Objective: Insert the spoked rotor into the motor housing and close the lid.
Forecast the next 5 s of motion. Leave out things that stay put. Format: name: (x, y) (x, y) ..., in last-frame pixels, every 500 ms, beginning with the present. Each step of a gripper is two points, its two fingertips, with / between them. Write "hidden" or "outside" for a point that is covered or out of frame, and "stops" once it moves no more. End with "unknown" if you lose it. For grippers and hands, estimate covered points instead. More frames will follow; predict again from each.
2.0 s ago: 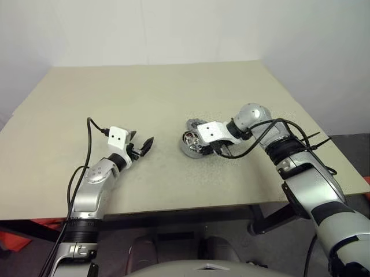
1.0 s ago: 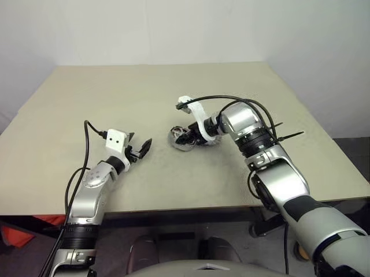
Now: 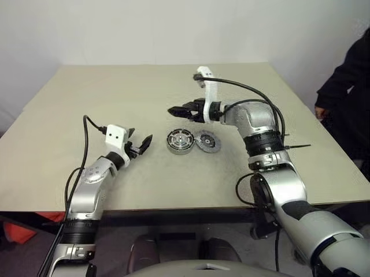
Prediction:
round gray hinged lid: (208, 141) (207, 141) (207, 142) (206, 142) (205, 140) (202, 134) (187, 137) (178, 140) stops
right gripper: (168, 110)/(171, 114) (209, 109)/(210, 113) (209, 129)/(214, 138) (208, 144)/(216, 156) (202, 134)/(210, 150) (196, 119)/(203, 137) (183, 112)/(191, 127) (176, 113)/(181, 121) (172, 129)/(180, 124) (168, 144)/(180, 129) (169, 143)/(180, 130)

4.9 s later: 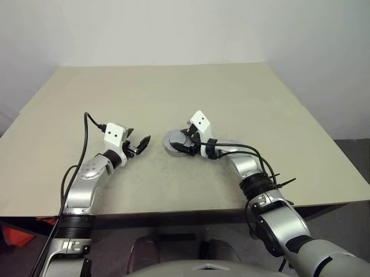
round gray motor housing: (177, 144) (177, 144) (177, 144) (178, 145) (180, 145) (180, 145) (181, 145) (182, 145) (184, 148) stops
round gray hinged lid: (177, 141) (177, 141) (177, 141) (178, 141) (180, 142) (180, 142) (181, 142) (182, 143) (184, 145) stops
left gripper: (134, 129)/(151, 136) (134, 128)/(151, 135) (134, 128)/(151, 135) (134, 128)/(151, 135) (134, 128)/(151, 135) (145, 125)/(153, 132) (164, 129)/(162, 137) (173, 138)/(171, 150) (178, 138)/(174, 150) stops
right gripper: (169, 143)/(180, 130) (170, 144)/(180, 130) (170, 144)/(180, 130) (171, 144)/(181, 131) (172, 145)/(182, 132) (173, 145)/(183, 133) (173, 145)/(183, 133) (174, 144)/(184, 132) (177, 141)/(188, 128) (188, 136)/(195, 130) (193, 136)/(200, 141)

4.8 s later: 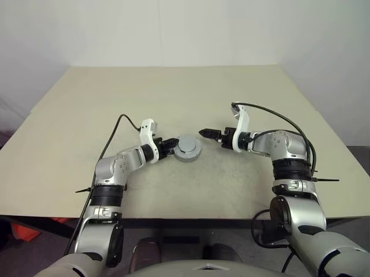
round gray motor housing: (187, 149) (185, 149) (181, 148) (179, 148) (177, 147) (179, 120) (169, 119) (165, 114) (168, 117) (167, 116) (166, 118)
round gray hinged lid: (187, 145) (185, 145) (181, 145) (179, 144) (177, 143) (179, 117) (169, 116) (165, 110) (168, 113) (167, 113) (166, 115)
left gripper: (179, 140)/(176, 151) (177, 140)/(174, 152) (173, 139)/(170, 151) (169, 139)/(168, 151) (169, 137)/(168, 149) (156, 126)/(154, 132) (154, 106)/(154, 121) (160, 95)/(158, 116) (162, 99)/(160, 118) (161, 99)/(159, 118) (160, 103)/(158, 120)
right gripper: (198, 132)/(202, 135) (188, 141)/(197, 148) (179, 139)/(190, 152) (170, 141)/(181, 151) (168, 142)/(179, 151) (170, 113)/(177, 126) (160, 113)/(168, 126) (158, 106)/(165, 119) (160, 109)/(168, 122) (158, 109)/(166, 122) (158, 104)/(168, 121)

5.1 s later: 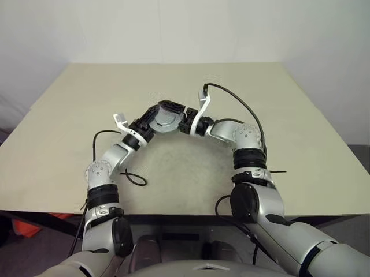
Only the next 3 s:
round gray motor housing: (165, 119) (133, 124) (103, 135) (92, 141) (89, 143) (86, 144) (84, 146)
round gray hinged lid: (165, 116) (133, 121) (103, 131) (92, 137) (88, 140) (86, 141) (84, 142)
left gripper: (160, 104)/(157, 121) (125, 110)/(127, 128) (92, 122)/(96, 138) (78, 127)/(82, 143) (58, 117)/(62, 132) (106, 113)/(118, 121) (150, 117)/(168, 125)
right gripper: (158, 103)/(168, 121) (162, 104)/(170, 119) (166, 104)/(174, 119) (164, 107)/(173, 121) (164, 109)/(172, 120) (183, 115)/(194, 111) (199, 123)/(213, 112)

